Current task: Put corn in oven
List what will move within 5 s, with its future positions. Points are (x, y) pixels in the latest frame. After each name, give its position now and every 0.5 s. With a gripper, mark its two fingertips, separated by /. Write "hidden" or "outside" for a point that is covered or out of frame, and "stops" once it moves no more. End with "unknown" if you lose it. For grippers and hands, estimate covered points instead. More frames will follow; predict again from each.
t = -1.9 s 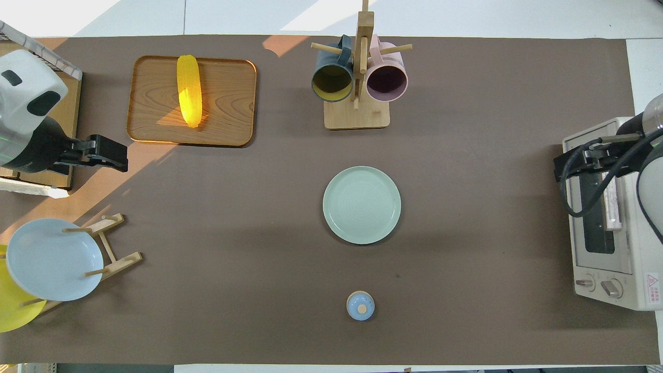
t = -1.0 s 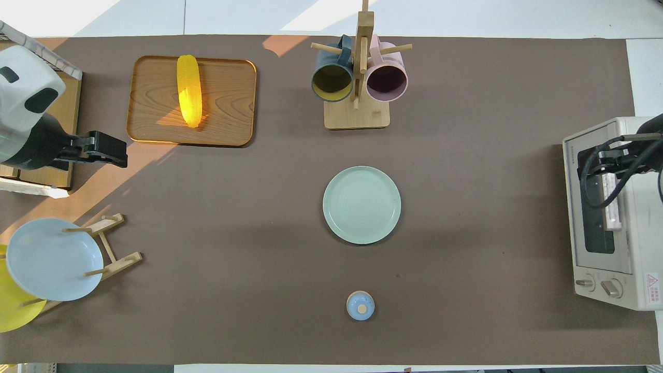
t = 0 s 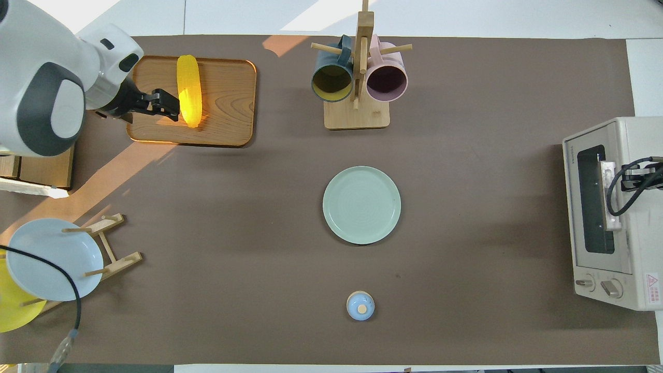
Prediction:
yellow corn cob: (190, 91) (190, 91) (189, 91) (189, 92) (242, 137) (295, 181) (348, 225) (361, 220) (359, 210) (356, 205) (356, 205)
toaster oven door: (597, 197) (597, 197) (595, 197) (589, 198) (572, 200) (555, 201) (538, 203) stops
robot's left gripper: (174, 112)/(132, 115) (201, 90)/(166, 87) (204, 90)/(170, 87) (198, 90)/(177, 87) (194, 88)/(169, 89) (288, 182)/(262, 183) (361, 220)/(337, 220) (378, 214)/(356, 214) (372, 200)/(339, 202) (304, 164)/(261, 171) (164, 137)/(114, 139)
robot's right gripper: (627, 186)/(627, 186) (623, 189)/(622, 189) (619, 190)/(618, 190) (597, 190)/(597, 190) (515, 188)/(514, 188) (495, 191)/(495, 191) (483, 182)/(483, 182) (501, 167)/(495, 167) (545, 171)/(513, 167) (524, 165)/(488, 163) (462, 170)/(418, 168)

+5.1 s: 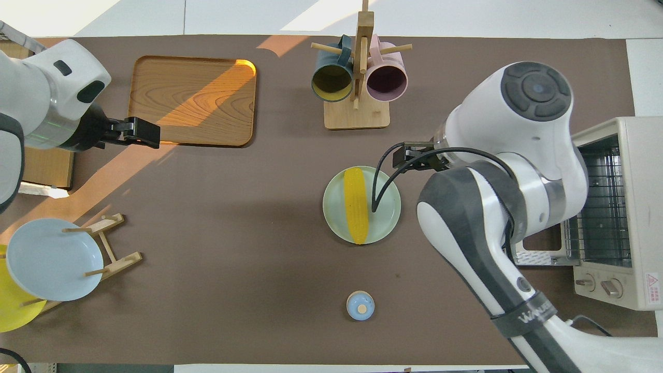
yellow corn cob: (356, 205) (356, 205) (356, 205) (366, 202) (391, 196) (460, 184) (554, 181) (609, 183) hidden hidden hidden
pale green plate: (362, 205) (362, 205) (362, 205) (367, 201) (380, 193) hidden hidden hidden hidden hidden (595, 187)
robot's left gripper: (153, 140)/(101, 141) (124, 162)/(67, 163) (126, 163)/(69, 164) (136, 165)/(81, 166) stops
robot's right gripper: (449, 171)/(405, 168) (354, 199)/(313, 196) (334, 199)/(302, 196) (325, 205)/(322, 204) (337, 198)/(336, 198) (393, 177)/(392, 177) (497, 177)/(495, 177) (547, 182)/(545, 182) (552, 191)/(551, 192) (558, 193)/(550, 194) (563, 189)/(547, 191)

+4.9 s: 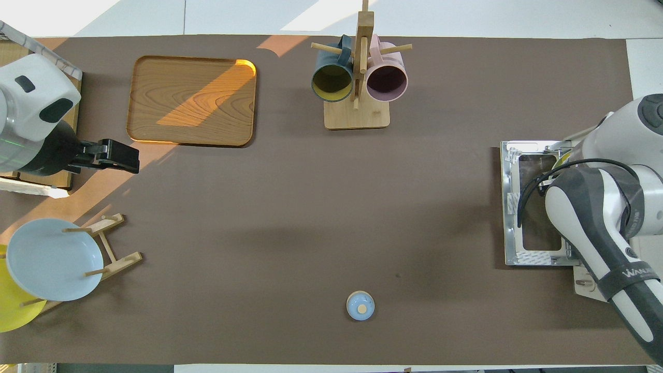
pale green plate: (593, 187) (604, 188) (611, 189) (611, 189) (611, 189) (611, 189) hidden hidden (617, 189) stops
toaster oven door: (538, 203) (538, 203) (538, 203) (538, 203) (538, 203) (538, 202) (551, 201) (572, 199) (591, 197) (597, 197) (597, 197)
robot's right gripper: (562, 191)/(545, 193) (514, 181)/(514, 181) (488, 192)/(488, 192) (494, 197)/(494, 197) (496, 198)/(495, 198) (499, 198)/(498, 198) (520, 190)/(519, 190) (568, 182)/(568, 182) (595, 180)/(595, 180) (605, 174)/(597, 176) (635, 163)/(586, 174)

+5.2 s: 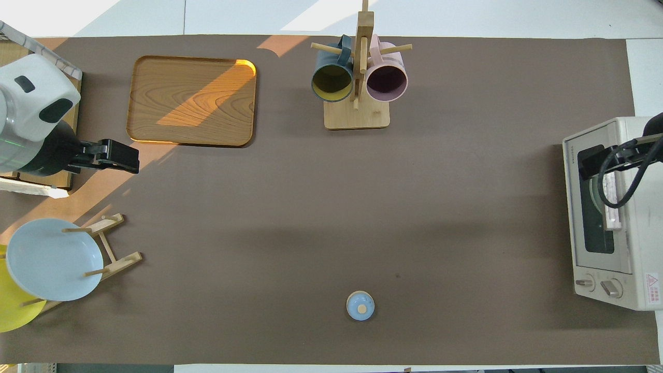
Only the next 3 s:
robot's right gripper: (637, 162)/(586, 174) (639, 162)/(586, 173) (639, 163)/(586, 174) (637, 163)/(584, 174) (620, 163)/(568, 175) (630, 167)/(575, 175) (631, 163)/(576, 171)

